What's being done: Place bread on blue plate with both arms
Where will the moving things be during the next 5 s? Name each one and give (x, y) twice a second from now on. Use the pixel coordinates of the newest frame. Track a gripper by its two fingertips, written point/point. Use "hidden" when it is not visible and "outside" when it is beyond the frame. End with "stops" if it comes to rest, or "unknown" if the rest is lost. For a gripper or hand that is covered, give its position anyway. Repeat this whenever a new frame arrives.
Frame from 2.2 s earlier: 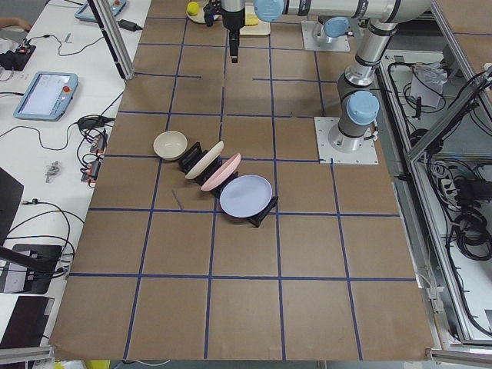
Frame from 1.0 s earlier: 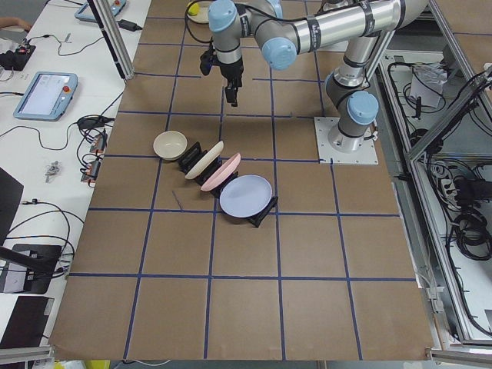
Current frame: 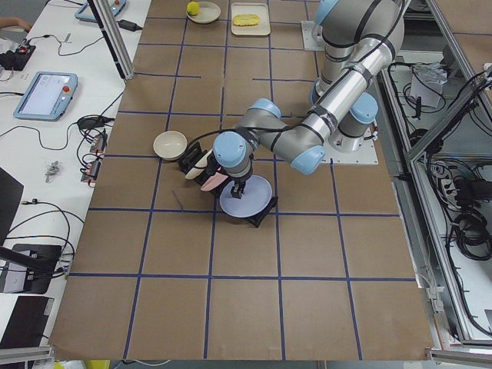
blue plate: (246, 196) (246, 196) (246, 196) (246, 196) (246, 196) (250, 189) (256, 178) (259, 163) (251, 124) (244, 92) (238, 81)
robot's left gripper: (243, 191)/(250, 168) (239, 209)/(246, 186) (234, 219)/(241, 196) (234, 221)/(239, 199) (238, 217)/(240, 209) (239, 213)/(240, 212) (244, 205)/(245, 203) (255, 182)/(256, 180) (241, 145)/(241, 144) (224, 101)/(225, 100) (219, 84)/(219, 83)

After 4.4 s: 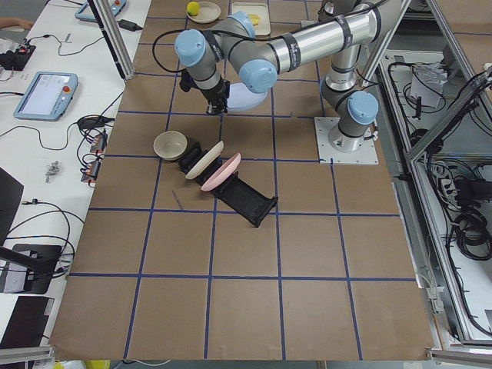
blue plate: (245, 95) (240, 84) (234, 73) (230, 70) (229, 74) (227, 78) stops
yellow bread: (246, 20) (246, 20) (246, 20) (246, 20) (246, 20) (246, 20) (248, 19) (248, 16) (238, 11) (219, 18) (214, 42)
robot's left gripper: (226, 111)/(226, 109) (221, 86)/(221, 85) (220, 78)/(221, 77) (221, 79)/(221, 77) (217, 76)/(220, 64) (224, 60)/(228, 46) (228, 47)/(233, 33) stops
robot's right gripper: outside outside (228, 1)/outside (233, 5)/outside (236, 16)/(234, 6) (240, 23)/(238, 14) (244, 26)/(242, 18) (247, 17)/(247, 15) (233, 11)/(233, 10) (214, 20)/(214, 19) (210, 44)/(211, 43)

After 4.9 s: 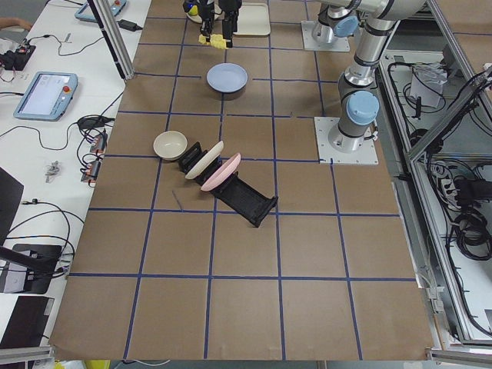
yellow bread: (214, 41) (214, 50) (214, 60) (214, 66) (212, 68) stops
robot's left gripper: (230, 48)/(234, 34) (229, 50)/(233, 35) (227, 54)/(231, 39) (228, 54)/(232, 39) (227, 55)/(231, 40) (227, 55)/(231, 40) (228, 58)/(232, 43) (231, 61)/(235, 46) stops
robot's right gripper: (209, 42)/(210, 40) (214, 54)/(215, 53) (212, 63)/(213, 62) (207, 68)/(212, 63) (199, 53)/(207, 44) (205, 16)/(208, 5) (218, 1)/outside (228, 0)/outside stops

